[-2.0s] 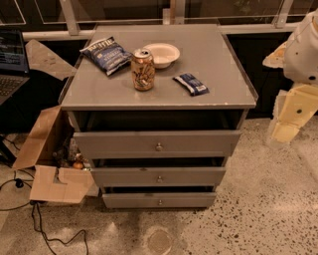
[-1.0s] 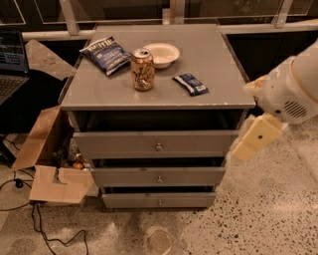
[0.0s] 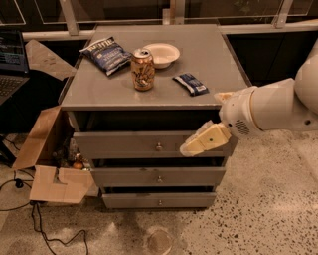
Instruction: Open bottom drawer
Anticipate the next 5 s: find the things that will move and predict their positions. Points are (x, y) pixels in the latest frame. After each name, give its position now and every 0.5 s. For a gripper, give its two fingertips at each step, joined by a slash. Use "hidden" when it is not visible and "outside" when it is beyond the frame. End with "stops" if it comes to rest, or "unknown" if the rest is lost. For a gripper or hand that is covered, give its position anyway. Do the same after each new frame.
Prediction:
robot gripper with yellow fingers: (182, 152)/(215, 96) (175, 177)/(214, 110) (164, 196)/(210, 132) (166, 181)/(209, 135) (173, 162)/(207, 136) (181, 154)/(195, 143) (187, 150)/(189, 147) (181, 151)/(183, 148) (168, 156)/(170, 153) (165, 170)/(167, 167) (166, 182)/(168, 180)

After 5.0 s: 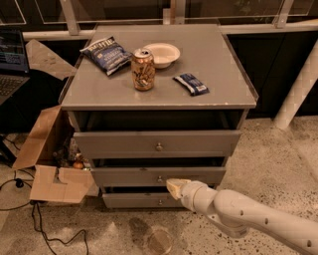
robot gripper with yellow fingers: (166, 182)/(168, 180) (167, 190)/(168, 188) (164, 190)/(165, 188) (176, 196)/(177, 194) (188, 203)/(189, 201) (187, 202)/(188, 200) (185, 201)/(187, 199) (188, 197)/(190, 195) (193, 190)/(195, 188) stops

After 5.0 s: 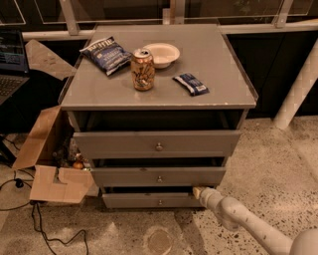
gray bottom drawer: (160, 197) (160, 197) (160, 197) (160, 198) (160, 200) (160, 202) (160, 202) (160, 203) (160, 205) (160, 208) (160, 212)
robot gripper with yellow fingers: (193, 190)/(195, 188) (193, 190)/(195, 188) (193, 190)/(194, 189) (192, 191)/(194, 189) (191, 193)/(192, 191) (189, 195)/(190, 192) (188, 195)/(190, 193) (188, 197)/(189, 195) (189, 201)/(190, 199) (190, 206)/(191, 204) (191, 212)/(192, 210)

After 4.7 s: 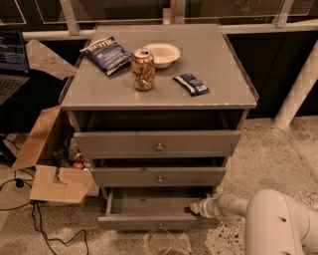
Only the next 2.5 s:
robot gripper with yellow fingers: (190, 207)/(191, 204) (191, 215)/(192, 212) (192, 218)/(193, 216) (192, 218)/(193, 216) (193, 217)/(194, 214) (184, 208)/(185, 206)

